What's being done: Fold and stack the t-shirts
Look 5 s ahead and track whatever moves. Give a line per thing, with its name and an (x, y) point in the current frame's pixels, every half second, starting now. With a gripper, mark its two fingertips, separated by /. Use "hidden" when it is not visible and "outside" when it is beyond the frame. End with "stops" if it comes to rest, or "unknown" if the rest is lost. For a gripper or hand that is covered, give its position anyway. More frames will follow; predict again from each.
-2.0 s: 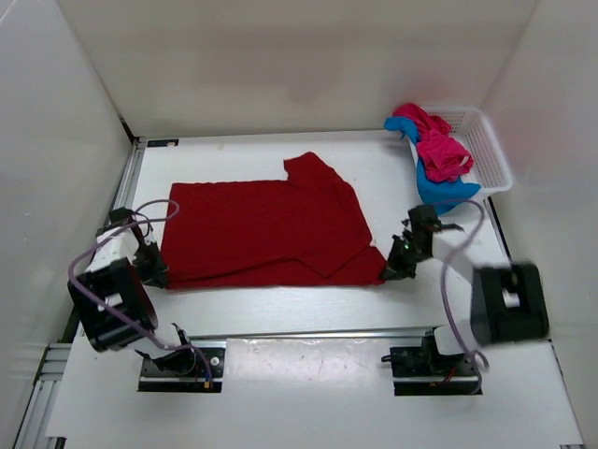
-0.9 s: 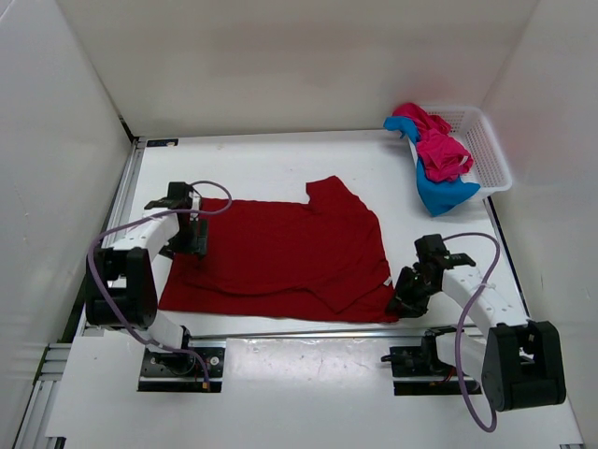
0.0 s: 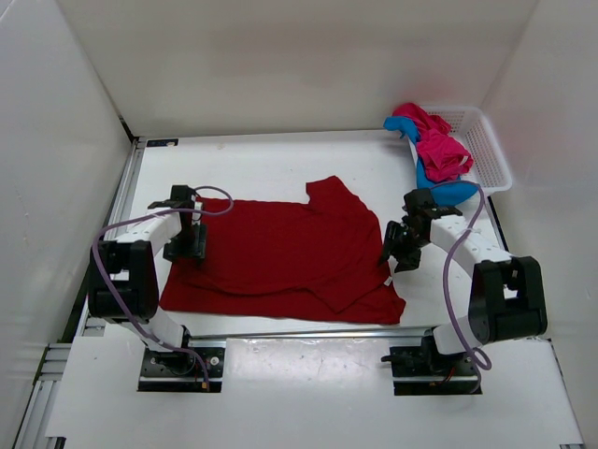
robot's left gripper: (178, 263)/(198, 263) (188, 265)/(188, 265) (185, 265)/(185, 265) (177, 266)/(192, 266) (191, 271)/(192, 271) (180, 265)/(195, 266) (168, 268)/(180, 268) (177, 267)/(187, 267) (182, 268)/(182, 268) (179, 263)/(179, 263) (168, 260)/(168, 260)
robot's right gripper: (379, 264)/(394, 270) (380, 269)/(390, 273) (382, 271)/(382, 271) (376, 248)/(376, 248) (377, 251)/(377, 251) (378, 252)/(378, 252) (380, 253)/(380, 253) (382, 257)/(382, 257) (382, 258)/(382, 258) (382, 252)/(382, 252) (384, 244)/(384, 244)

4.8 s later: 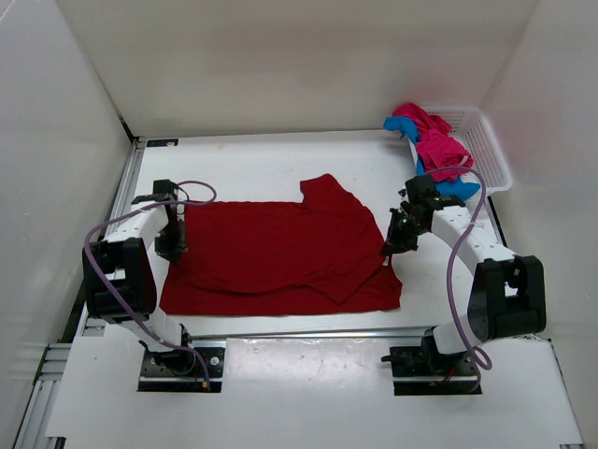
robot's left gripper: (174, 262)/(174, 262) (168, 259)/(168, 259) (160, 260)/(172, 259) (137, 268)/(166, 261) (168, 299)/(182, 295) (166, 298)/(172, 297) (146, 237)/(168, 235) (311, 248)/(322, 263) (185, 260)/(213, 269) (155, 311)/(185, 306) (175, 305)/(176, 305)
robot's right gripper: (382, 252)/(382, 252) (382, 235)/(382, 235) (371, 235)/(386, 242) (382, 253)/(406, 264) (384, 279)/(389, 282) (388, 305)/(388, 305) (390, 293)/(404, 303) (388, 260)/(392, 262) (379, 301)/(404, 318) (381, 302)/(391, 310) (388, 307)/(388, 307)

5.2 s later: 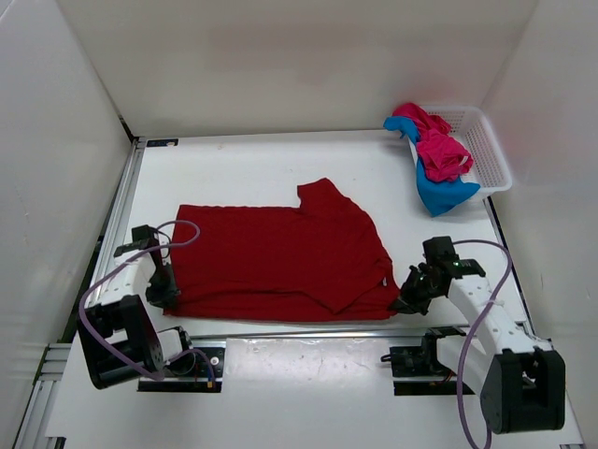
dark red t-shirt: (282, 261) (282, 269) (282, 269) (282, 269) (282, 273) (282, 277) (281, 282) (281, 289) stops
robot's left gripper: (170, 308)/(170, 308) (144, 305)/(173, 297) (148, 202)/(172, 196) (172, 207)/(195, 202) (180, 211)/(189, 209) (187, 216)/(187, 216) (173, 222)/(173, 222) (170, 257)/(170, 257) (159, 259)/(175, 258) (166, 217)/(198, 217) (293, 258)/(313, 277)
robot's right gripper: (390, 309)/(390, 309) (390, 289)/(407, 301) (343, 161)/(362, 169) (314, 179)/(332, 188) (323, 194)/(323, 194) (328, 195)/(328, 195) (339, 230)/(339, 230) (343, 268)/(343, 268) (335, 278)/(341, 278) (347, 259)/(358, 262) (341, 255)/(361, 262)

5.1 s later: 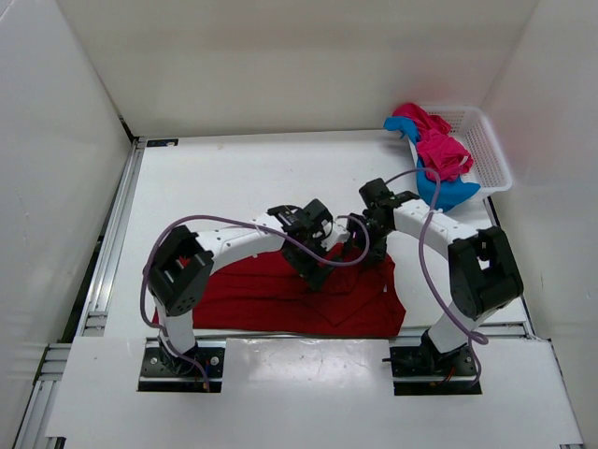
robot's left gripper: (300, 270)/(317, 289) (315, 278)/(315, 278) (312, 277)/(324, 291) (317, 286)/(317, 286) (312, 287)/(312, 287) (305, 293)/(310, 298) (301, 300)/(306, 305) (295, 293)/(302, 297) (302, 289)/(307, 294) (290, 287)/(297, 291) (284, 285)/(292, 288)
robot's right gripper: (341, 257)/(361, 265) (353, 271)/(353, 271) (355, 277)/(355, 277) (358, 274)/(358, 274) (361, 300)/(368, 302) (351, 276)/(363, 277) (342, 274)/(353, 273) (338, 277)/(353, 275) (338, 283)/(352, 279) (333, 287)/(347, 284) (340, 286)/(340, 286)

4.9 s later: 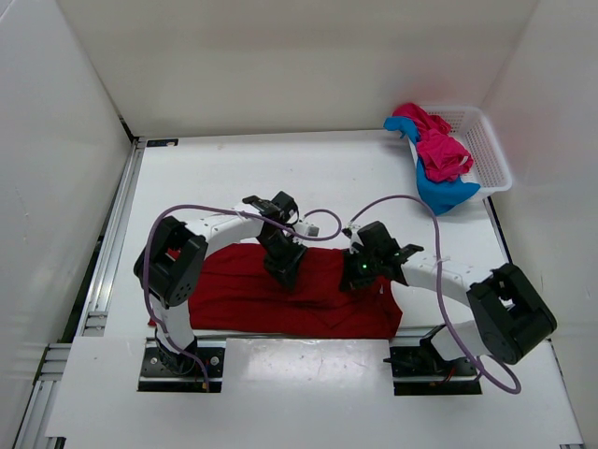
dark red t-shirt: (278, 290) (278, 290) (278, 290) (278, 290) (278, 290) (278, 290) (278, 288) (275, 268) (272, 249) (264, 242) (261, 239)
robot's left gripper: (285, 285)/(293, 289) (281, 283)/(289, 287) (277, 283)/(285, 287) (270, 280)/(279, 285) (264, 281)/(273, 285) (263, 281)/(272, 285) (236, 247)/(252, 251) (158, 247)/(177, 244) (150, 264)/(168, 258) (140, 259)/(161, 251) (139, 258)/(160, 250)
robot's right gripper: (339, 287)/(339, 287) (344, 301)/(349, 299) (350, 305)/(355, 302) (347, 286)/(347, 286) (341, 293)/(341, 293) (347, 318)/(347, 318) (355, 277)/(368, 278) (371, 264)/(385, 267) (346, 191)/(346, 191) (344, 178)/(360, 185) (352, 202)/(357, 207)

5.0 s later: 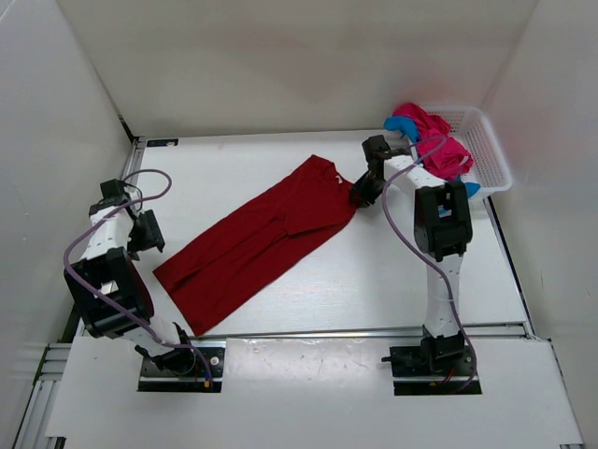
dark red t-shirt: (261, 239) (264, 227) (265, 222) (265, 222) (271, 224) (280, 228) (283, 231) (286, 233) (287, 234) (287, 230) (289, 204)
robot's left gripper: (139, 258)/(160, 250) (148, 262)/(170, 255) (154, 266)/(179, 258) (151, 268)/(179, 261) (149, 268)/(177, 261) (180, 281)/(206, 282) (226, 292)/(245, 304) (226, 303)/(245, 315) (242, 309)/(247, 313) (244, 312)/(244, 312) (245, 234)/(245, 234)
robot's right gripper: (352, 202)/(357, 207) (325, 140)/(332, 155) (328, 201)/(349, 216) (273, 293)/(289, 298) (259, 308)/(259, 308) (311, 316)/(311, 316) (322, 319)/(331, 321) (300, 297)/(310, 296) (319, 323)/(335, 323) (320, 325)/(320, 325) (319, 230)/(319, 230)

